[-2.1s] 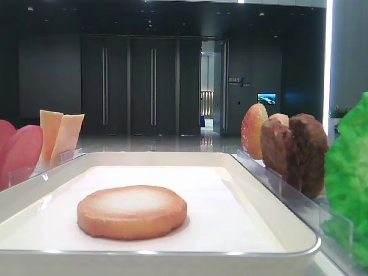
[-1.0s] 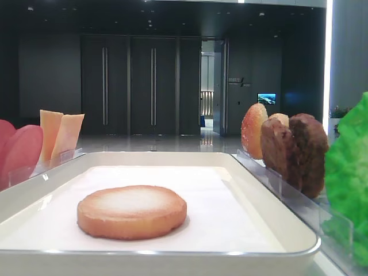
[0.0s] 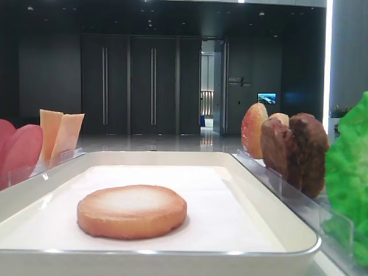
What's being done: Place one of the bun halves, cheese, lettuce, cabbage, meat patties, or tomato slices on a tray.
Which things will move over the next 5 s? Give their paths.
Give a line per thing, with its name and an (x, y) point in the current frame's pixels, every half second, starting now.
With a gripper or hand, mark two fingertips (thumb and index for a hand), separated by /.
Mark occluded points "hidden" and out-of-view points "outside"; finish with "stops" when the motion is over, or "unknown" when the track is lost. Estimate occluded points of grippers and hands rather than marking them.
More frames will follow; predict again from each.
green lettuce leaf: (366, 165) (366, 165) (366, 165) (366, 165) (366, 165) (366, 165) (366, 165) (365, 163) (359, 146) (347, 105) (286, 54)
human hand on the left: outside outside outside outside outside (60, 72)/(64, 73) (94, 71)/(98, 72) (135, 71)/(138, 72) (176, 70)/(179, 71) (221, 69)/(224, 70) (271, 67)/(274, 68)
human hand on the right: outside outside outside outside outside outside (117, 109)/(115, 112) outside (185, 118)/(183, 120) outside outside
robot's right gripper: outside outside outside outside (349, 53)/outside (349, 69)/outside outside (348, 96)/outside outside (357, 49)/(361, 49) outside

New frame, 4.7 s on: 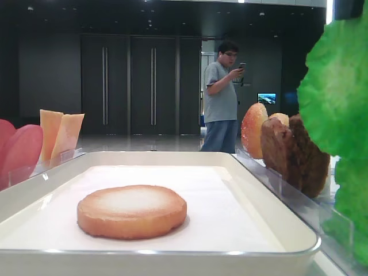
green lettuce leaf: (342, 86) (242, 28) (133, 5) (78, 42) (85, 88) (96, 117) (108, 146) (114, 164) (116, 168) (117, 172) (131, 198)
human hand on the left: (240, 68)/(244, 70) (294, 66)/(298, 67) (345, 65)/(347, 66) outside outside outside outside outside outside outside outside
robot's right gripper: (350, 16)/(354, 16) outside outside outside (87, 64)/(89, 66) (110, 96)/(112, 97) (129, 108)/(131, 110) (141, 125)/(143, 126) (141, 124)/(143, 125) (138, 122)/(148, 127) (145, 128)/(186, 144)

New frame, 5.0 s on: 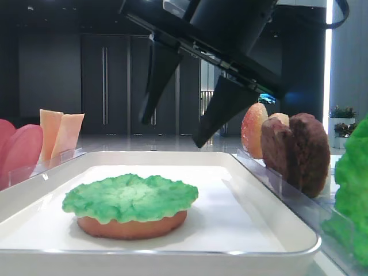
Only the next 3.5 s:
robot's right gripper: (140, 125)/(180, 142) (188, 118)/(230, 127) (232, 67)/(271, 70) (336, 39)/outside outside outside outside outside

